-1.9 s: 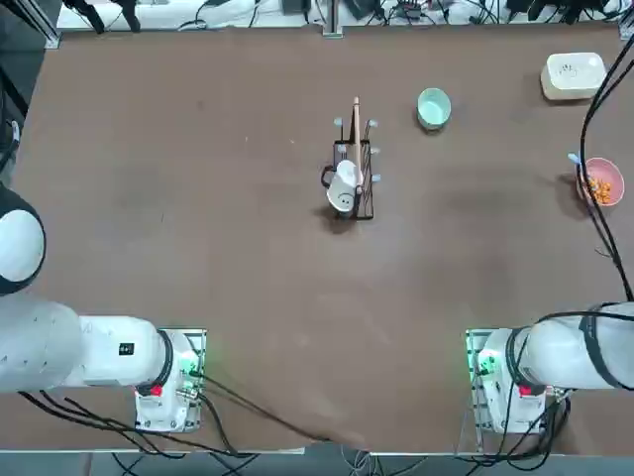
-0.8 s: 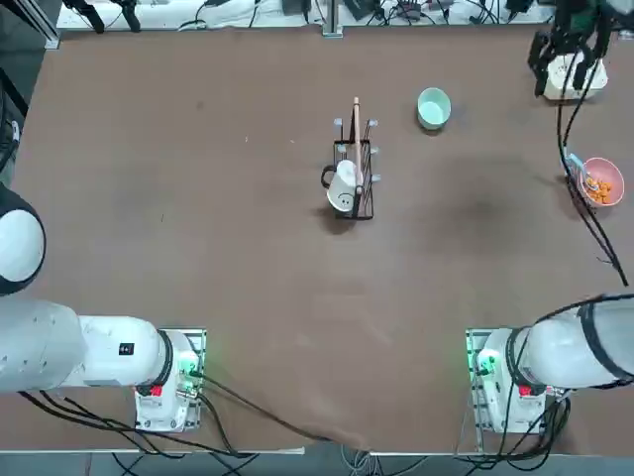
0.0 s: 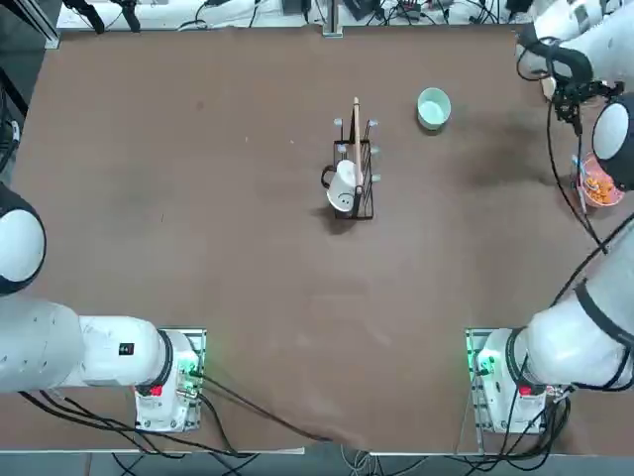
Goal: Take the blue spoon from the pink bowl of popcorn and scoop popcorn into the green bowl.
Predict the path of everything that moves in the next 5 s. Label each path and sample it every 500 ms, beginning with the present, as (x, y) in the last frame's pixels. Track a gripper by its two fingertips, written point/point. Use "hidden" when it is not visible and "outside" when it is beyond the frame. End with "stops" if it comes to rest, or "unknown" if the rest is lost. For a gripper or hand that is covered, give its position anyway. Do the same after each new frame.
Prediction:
right gripper: (578, 134)/(607, 117) (560, 149)/(591, 134) (561, 161)/(591, 144) (564, 168)/(591, 150) (567, 172)/(588, 154) (569, 171)/(582, 159) (571, 169)/(580, 161) (572, 167)/(579, 161) (572, 166)/(578, 160) (565, 162)/(571, 157) (542, 131)/(548, 126)

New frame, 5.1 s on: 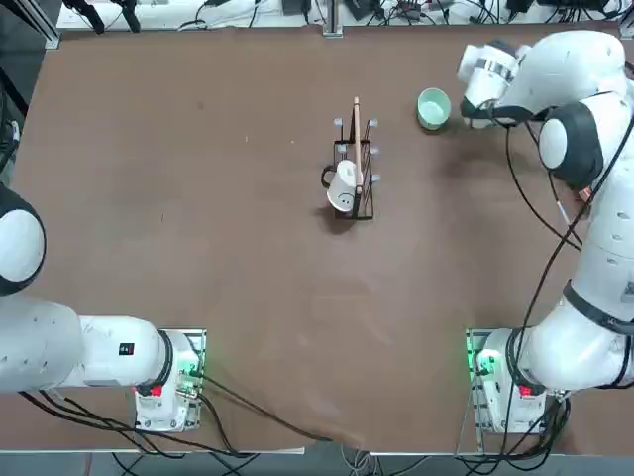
right gripper: (536, 123)/(542, 118) (498, 90)/(504, 85) (466, 77)/(472, 73) (442, 77)/(448, 73) (425, 83)/(431, 79) (420, 84)/(426, 80) (420, 81)/(426, 77) (425, 74)/(431, 70) (436, 61)/(442, 58) (455, 65)/(461, 61) (473, 69)/(479, 65)

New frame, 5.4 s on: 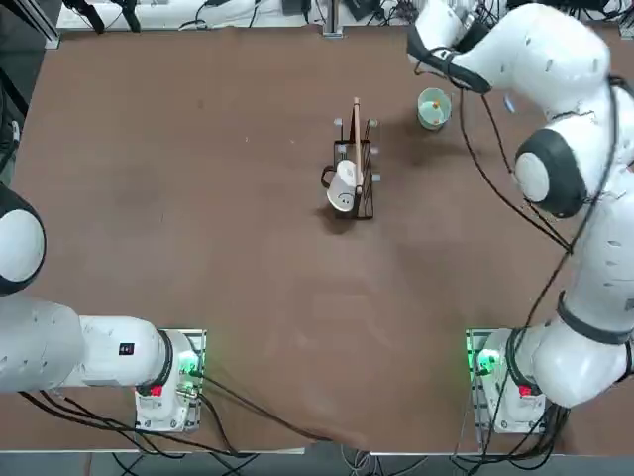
blue plastic spoon: (501, 92) (568, 107) (595, 122) (597, 145) (595, 160) (594, 176) (593, 183) stops
right gripper: (487, 72)/(493, 68) (557, 91)/(563, 87) (585, 108)/(591, 104) (586, 133)/(593, 128) (582, 147)/(589, 142) (578, 162)/(586, 156) (562, 154)/(590, 145) (545, 116)/(581, 112) (526, 88)/(563, 91) (539, 52)/(578, 58) (557, 35)/(596, 38)

